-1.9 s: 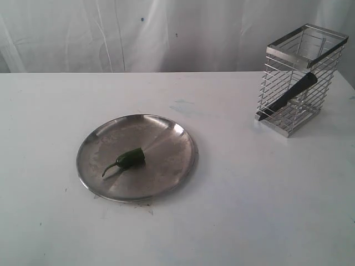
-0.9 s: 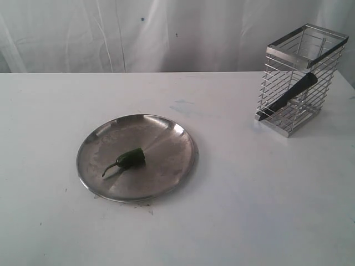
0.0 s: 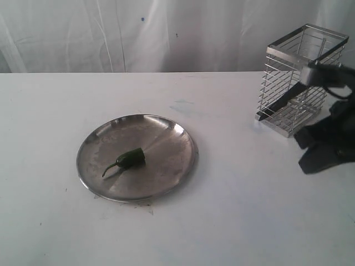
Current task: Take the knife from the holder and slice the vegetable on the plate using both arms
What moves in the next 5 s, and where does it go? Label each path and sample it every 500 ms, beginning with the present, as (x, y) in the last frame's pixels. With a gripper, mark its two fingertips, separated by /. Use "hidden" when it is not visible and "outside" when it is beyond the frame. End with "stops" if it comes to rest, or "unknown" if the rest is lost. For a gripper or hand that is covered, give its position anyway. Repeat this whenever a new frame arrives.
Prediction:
black-handled knife: (287, 98) (287, 98) (287, 98) (291, 94) (287, 88) (256, 70) (224, 52) (216, 85) (213, 121) (203, 135) (188, 134)
robot's right gripper: (304, 175)/(304, 175) (302, 102)/(339, 95) (286, 93)/(319, 87) (295, 89)/(305, 87) (307, 73)/(318, 71) (343, 10)/outside (275, 13)/(284, 21) (259, 48)/(264, 57) (243, 112)/(248, 119) (240, 112)/(244, 120) (214, 108)/(217, 115)

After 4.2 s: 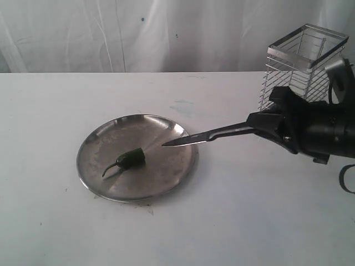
black-handled knife: (212, 135) (197, 134) (181, 133) (176, 137) (177, 144) (180, 155) stops
robot's right gripper: (246, 120)/(252, 127) (229, 114)/(233, 122) (211, 113)/(214, 120) (207, 119)/(210, 125) (208, 132)/(217, 143) (210, 148)/(222, 158) (216, 138)/(232, 144) (214, 156)/(229, 149) (206, 134)/(224, 121) (207, 154)/(224, 143) (198, 158)/(216, 150)

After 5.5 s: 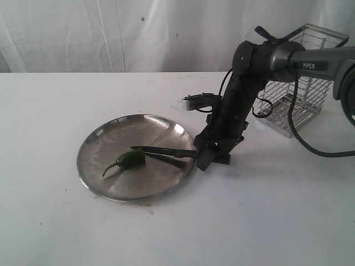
black-handled knife: (181, 154) (186, 146) (182, 109) (197, 127) (213, 146) (214, 150) (207, 144) (198, 157) (185, 170) (179, 169) (176, 167)
robot's right gripper: (199, 170)/(216, 162) (205, 169)/(210, 165) (200, 132)/(207, 127) (223, 163)/(235, 155) (241, 178)/(252, 167) (241, 187)/(252, 176) (233, 180)/(244, 169) (235, 196)/(246, 185) (209, 209)/(220, 199) (200, 212)/(212, 202) (198, 208)/(209, 199)

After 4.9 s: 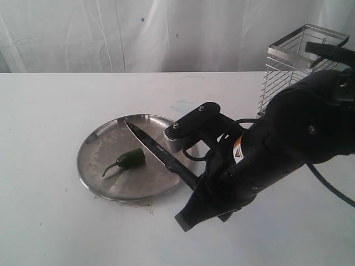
black-handled knife: (176, 167) (176, 167) (176, 166) (175, 165) (176, 165) (177, 165) (182, 169) (183, 170) (197, 160) (211, 154) (214, 152)
robot's left gripper: outside (3, 157)/(5, 157) (21, 117)/(24, 118) (56, 135)/(58, 136) outside (47, 206)/(48, 208) (66, 192)/(74, 220) (73, 187)/(82, 215) (94, 164)/(103, 195) (118, 143)/(130, 172) (131, 154)/(137, 168)
robot's right gripper: (198, 209)/(209, 199) (198, 208)/(209, 199) (197, 207)/(208, 198) (196, 207)/(208, 197) (196, 206)/(208, 197) (201, 205)/(211, 194) (206, 207)/(216, 196) (206, 209)/(217, 199) (221, 196)/(232, 186) (232, 187)/(244, 179) (231, 189)/(242, 181)

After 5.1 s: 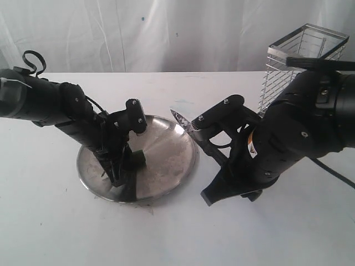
black-handled knife: (214, 152) (213, 152) (202, 154) (177, 156) (165, 158) (171, 153) (168, 156) (163, 138) (159, 146) (171, 146) (179, 159)
robot's left gripper: (131, 154)/(137, 168) (127, 146)/(136, 157) (123, 113)/(138, 133) (106, 123)/(108, 123) (143, 104)/(144, 103) (140, 110)/(141, 109) (139, 113)/(140, 113) (130, 102)/(131, 102) (127, 146)/(128, 145) (111, 147)/(113, 146) (110, 146)/(111, 145)
robot's right gripper: (231, 189)/(242, 181) (229, 188)/(241, 180) (230, 188)/(241, 180) (182, 172)/(191, 164) (186, 182)/(194, 173) (191, 172)/(198, 162) (188, 173)/(195, 162) (184, 162)/(192, 151) (170, 180)/(181, 175) (175, 174)/(186, 171) (190, 194)/(200, 192)

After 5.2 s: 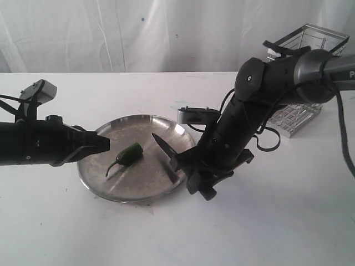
black-handled knife: (182, 165) (180, 164) (179, 166) (179, 168) (179, 168) (179, 168) (175, 171) (178, 166) (193, 149) (182, 158) (171, 168)
robot's left gripper: (110, 146)/(111, 145) (110, 146)/(111, 145) (112, 146)/(114, 145) (114, 146)/(115, 145) (114, 148)/(116, 148) (116, 149)/(117, 148) (116, 150)/(117, 149) (116, 135)/(117, 135) (95, 103)/(97, 102) (106, 126)/(107, 126) (123, 114)/(125, 115)
robot's right gripper: (187, 191)/(198, 190) (184, 190)/(195, 188) (182, 191)/(196, 189) (215, 158)/(229, 160) (207, 169)/(219, 175) (178, 186)/(194, 194) (175, 195)/(180, 199) (192, 185)/(199, 186) (198, 163)/(208, 165) (182, 179)/(192, 178) (184, 180)/(192, 176)

